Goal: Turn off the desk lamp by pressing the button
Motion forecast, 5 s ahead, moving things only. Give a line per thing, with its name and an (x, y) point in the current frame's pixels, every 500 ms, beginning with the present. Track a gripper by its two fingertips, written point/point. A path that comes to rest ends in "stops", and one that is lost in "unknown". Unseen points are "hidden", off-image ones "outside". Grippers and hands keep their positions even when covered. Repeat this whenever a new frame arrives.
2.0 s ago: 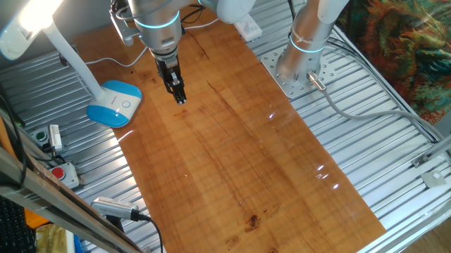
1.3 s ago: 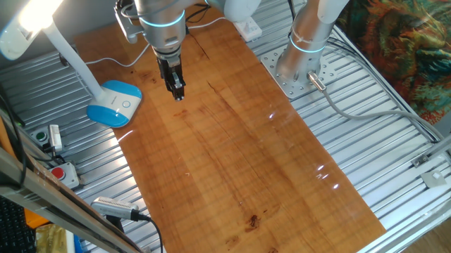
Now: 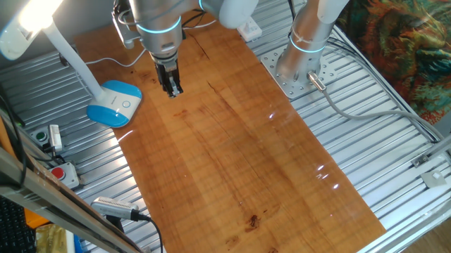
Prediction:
gripper: (171, 97)/(171, 97) (154, 101)/(154, 101) (134, 98)/(134, 98) (133, 98)/(133, 98) (134, 102)/(134, 102) (136, 102)/(136, 102) (135, 99)/(135, 99) (136, 100)/(136, 100) (134, 98)/(134, 98) (133, 99)/(133, 99) (128, 100)/(128, 100)

